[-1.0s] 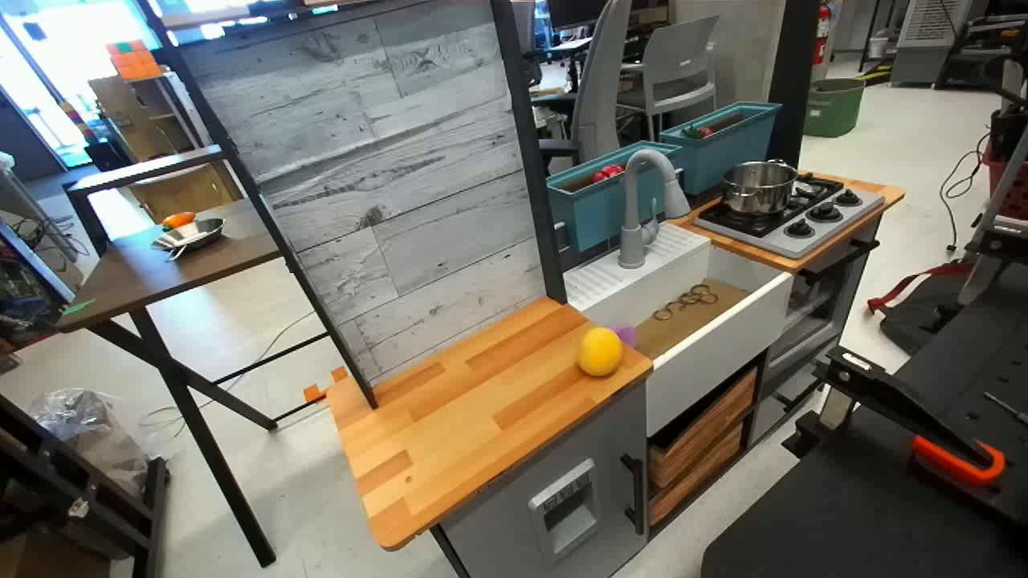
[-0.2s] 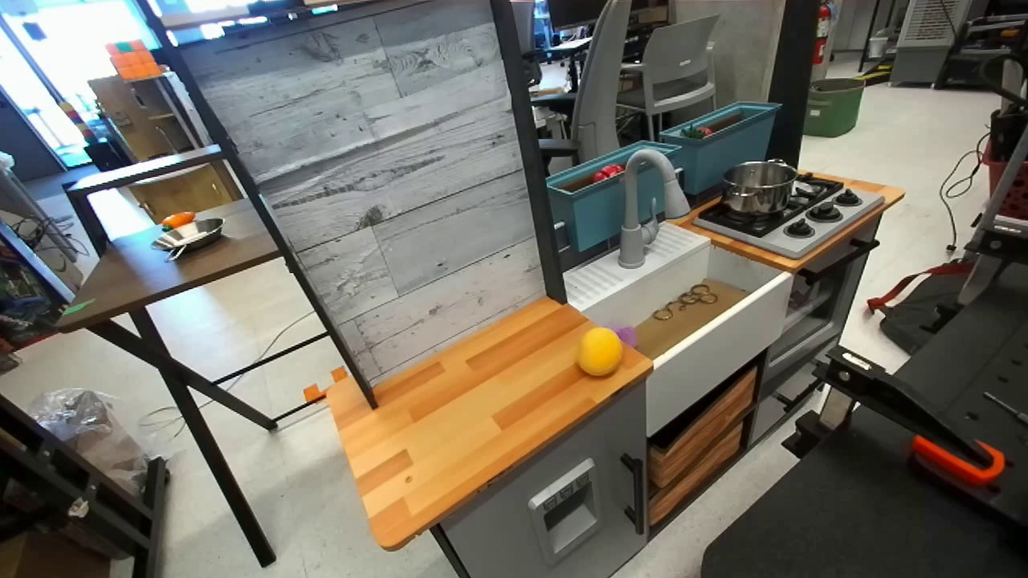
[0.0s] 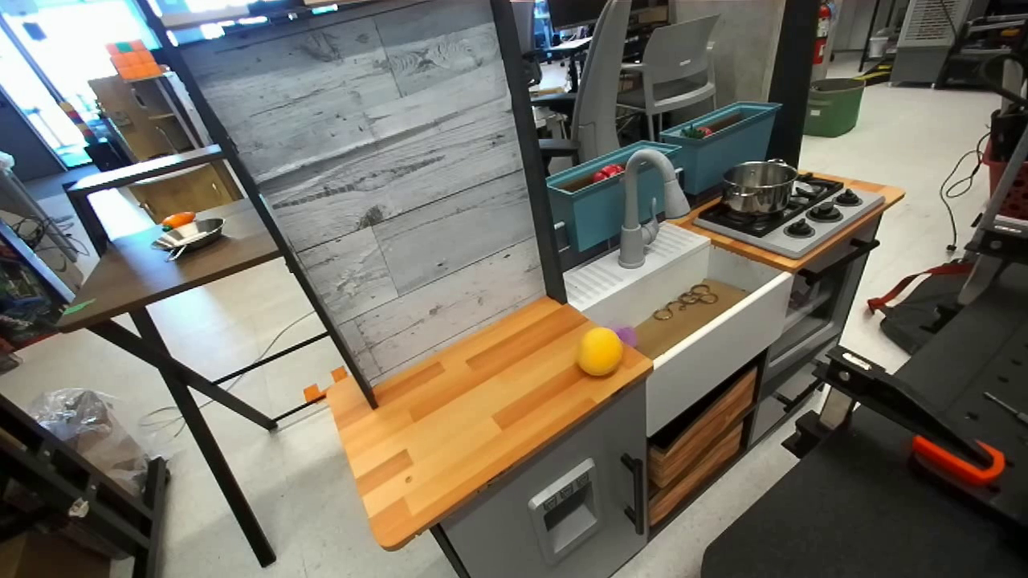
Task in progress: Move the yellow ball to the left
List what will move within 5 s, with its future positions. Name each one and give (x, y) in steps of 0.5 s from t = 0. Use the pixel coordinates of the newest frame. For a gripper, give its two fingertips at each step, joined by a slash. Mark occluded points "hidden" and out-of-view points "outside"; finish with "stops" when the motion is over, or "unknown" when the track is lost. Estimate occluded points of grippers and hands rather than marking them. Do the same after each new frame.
yellow ball: (599, 352) (599, 352) (599, 352) (599, 352) (599, 352) (599, 352) (597, 349) (572, 330) (515, 326) (507, 373) (500, 398)
gripper: outside outside/(942, 6) (861, 200)/(800, 251) (728, 290)/(666, 328) (646, 326)/(587, 353) (622, 333)/(565, 355) (617, 355)/(584, 366) (577, 349)/(573, 349) (512, 350)/(512, 350) (512, 409)/(512, 409) (512, 425)/(502, 426)

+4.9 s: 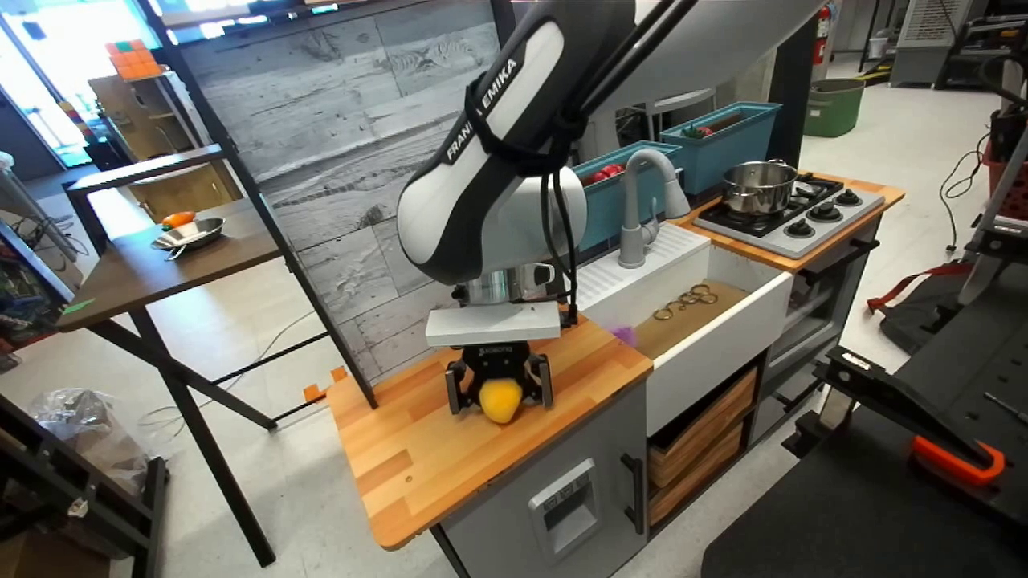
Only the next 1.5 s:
yellow ball: (500, 398) (508, 395) (522, 394) (537, 398)
gripper: (509, 426)/(504, 426) (539, 407)/(499, 418) (567, 378)/(506, 399) (557, 307)/(499, 321)

